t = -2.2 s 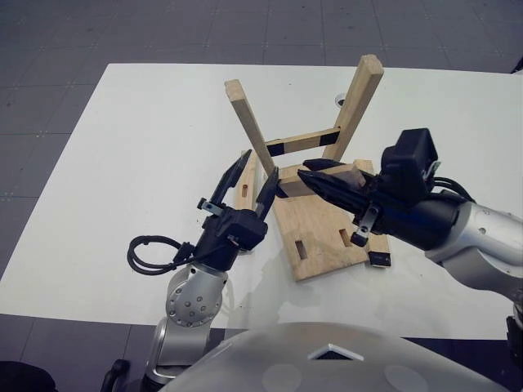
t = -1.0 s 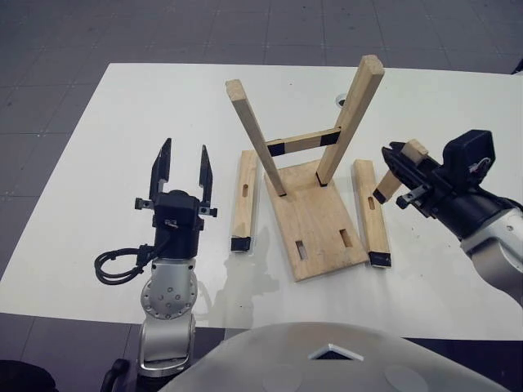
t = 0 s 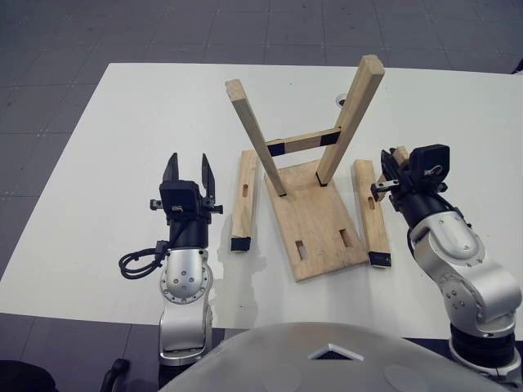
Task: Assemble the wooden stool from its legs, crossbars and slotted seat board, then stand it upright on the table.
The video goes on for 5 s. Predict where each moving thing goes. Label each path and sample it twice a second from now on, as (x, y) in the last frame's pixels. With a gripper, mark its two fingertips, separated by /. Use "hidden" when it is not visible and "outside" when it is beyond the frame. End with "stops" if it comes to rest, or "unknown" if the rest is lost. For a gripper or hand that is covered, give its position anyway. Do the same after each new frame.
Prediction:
short wooden crossbar with black tape: (391, 173) (390, 179) (413, 176) (417, 170) (413, 167) (414, 165) (420, 167) (425, 174) (427, 184) (430, 194) hidden
slotted wooden leg with black tape: (372, 212) (385, 211) (409, 205) (406, 196) (404, 191) (405, 192) (410, 196) (423, 198) (441, 200) (459, 201) (488, 205)
left gripper: (176, 153)/(204, 154) (176, 153)/(204, 154) (176, 154)/(203, 155) (178, 157)/(205, 158) (179, 158)/(206, 158) (180, 159)/(207, 160) (182, 160)/(209, 161) (184, 161)/(210, 162) (185, 162)/(211, 163) stops
right gripper: (382, 150)/(392, 148) (381, 160)/(389, 157) (408, 155)/(417, 153) (418, 149)/(427, 149) (413, 145)/(422, 145) (412, 144)/(422, 143) (418, 144)/(433, 143) (411, 147)/(435, 145) (395, 152)/(429, 148) (379, 156)/(424, 152) (404, 104)/(443, 103)

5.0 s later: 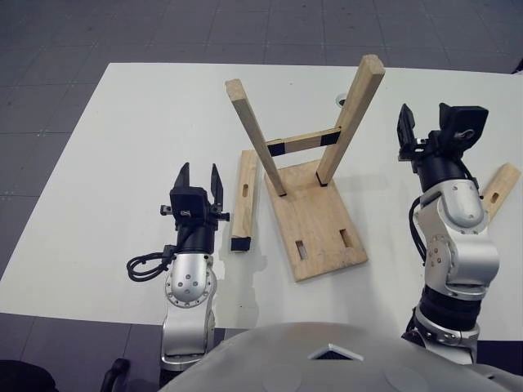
short wooden crossbar with black tape: hidden (441, 206) (441, 206) (441, 206) (441, 206) (439, 205) (435, 172) (409, 132) (354, 159) (314, 200) (308, 212)
left gripper: (188, 163)/(214, 163) (193, 163)/(218, 164) (195, 168)/(221, 169) (198, 169)/(223, 170) (200, 169)/(225, 172) (203, 172)/(228, 174) (231, 195)/(252, 199) (289, 228)/(304, 233) (317, 222)/(330, 228) (312, 198)/(329, 206) (304, 189)/(317, 193)
right gripper: (404, 104)/(443, 103) (406, 140)/(445, 145) (391, 183)/(434, 189) (402, 190)/(440, 199) (413, 196)/(445, 208) (422, 204)/(444, 214) (424, 183)/(438, 188) (399, 159)/(417, 157) (351, 194)/(370, 184) (319, 229)/(334, 217) (312, 239)/(326, 226)

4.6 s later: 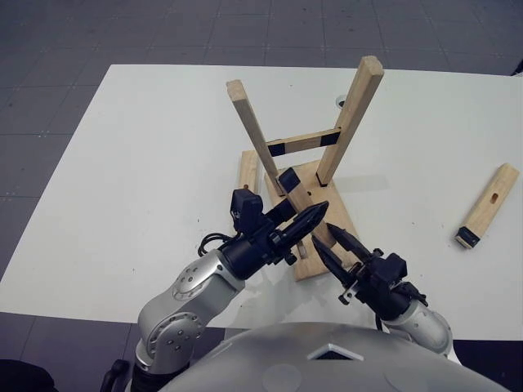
short wooden crossbar with black tape: (306, 208) (308, 213) (311, 213) (316, 237) (311, 271) (312, 278) (316, 273) (332, 265) (351, 256) (384, 228) (479, 185)
left gripper: (311, 194)/(328, 202) (302, 188)/(314, 191) (306, 187)/(317, 190) (320, 214)/(330, 220) (326, 258)/(329, 269) (329, 266)/(332, 281) (333, 257)/(335, 273) (335, 247)/(338, 264) (335, 236)/(342, 256) (332, 217)/(342, 237) (323, 192)/(337, 206)
right gripper: (312, 236)/(327, 223) (311, 240)/(325, 227) (318, 223)/(333, 204) (319, 257)/(332, 210) (335, 276)/(334, 220) (317, 276)/(315, 226) (299, 268)/(308, 243) (315, 256)/(324, 239) (339, 243)/(346, 230) (378, 211)/(384, 201) outside

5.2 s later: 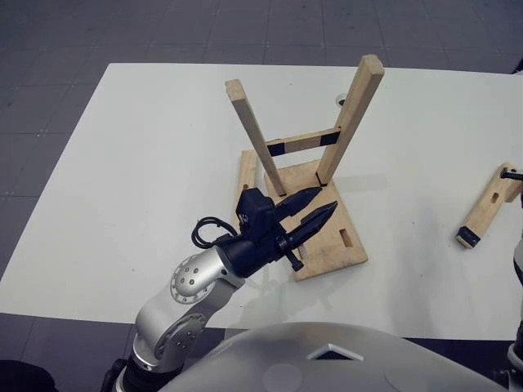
short wooden crossbar with black tape: (518, 185) (518, 189) (507, 178) (480, 175) (457, 163) (480, 147) hidden (490, 167) (482, 166) (494, 173) (473, 189)
slotted wooden leg with black tape: (488, 205) (488, 205) (488, 205) (488, 205) (488, 205) hidden (483, 204) (464, 200) (451, 200) (450, 200) (445, 201)
right gripper: outside outside (514, 149)/(521, 145) (487, 150)/(497, 148) (462, 140)/(476, 140) (485, 122)/(500, 123) outside (493, 143)/(506, 143) (485, 143)/(499, 143) (496, 150)/(510, 149) (471, 168)/(484, 167)

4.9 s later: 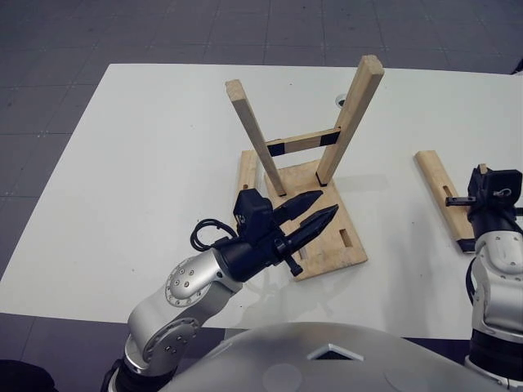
short wooden crossbar with black tape: (477, 189) (458, 189) (452, 148) (446, 161) (447, 166) (447, 170) (448, 175) (444, 178) (439, 176) (436, 153) (420, 172)
slotted wooden leg with black tape: (447, 201) (435, 201) (435, 201) (435, 201) (434, 201) (433, 201) (431, 202) (430, 202) (428, 201) (422, 180) (413, 198)
right gripper: (475, 168)/(488, 167) (456, 167)/(470, 167) (462, 124)/(478, 127) (456, 139)/(472, 142) (455, 144)/(471, 147) (455, 150)/(470, 152) (454, 155)/(468, 158) (449, 159)/(463, 162) (441, 157)/(454, 158) (440, 134)/(454, 135) (421, 154)/(433, 155)

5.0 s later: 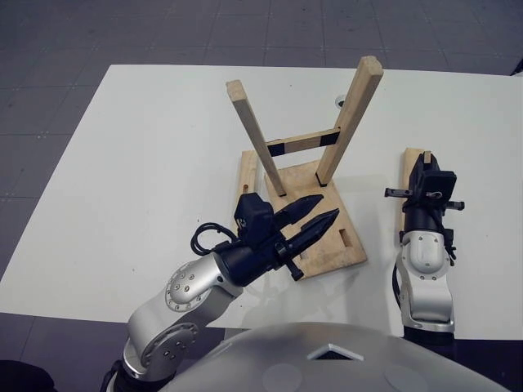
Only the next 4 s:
short wooden crossbar with black tape: (420, 172) (424, 173) (428, 174) (430, 174) (430, 174) (430, 174) (428, 173) (516, 53) (448, 163)
slotted wooden leg with black tape: (413, 198) (413, 198) (413, 198) (413, 198) (413, 198) (413, 198) (414, 198) (488, 72) (317, 154)
left gripper: (323, 195)/(339, 209) (324, 196)/(340, 210) (325, 196)/(341, 210) (326, 197)/(342, 211) (327, 197)/(343, 212) (328, 198)/(345, 212) (327, 198)/(343, 212) (327, 194)/(344, 219) (335, 173)/(350, 224)
right gripper: (421, 154)/(433, 155) (416, 155)/(441, 155) (411, 156)/(449, 156) (407, 166)/(451, 166) (402, 190)/(442, 191) (397, 215)/(434, 216) (402, 216)/(425, 216) (472, 115)/(498, 119) (372, 252)/(381, 213)

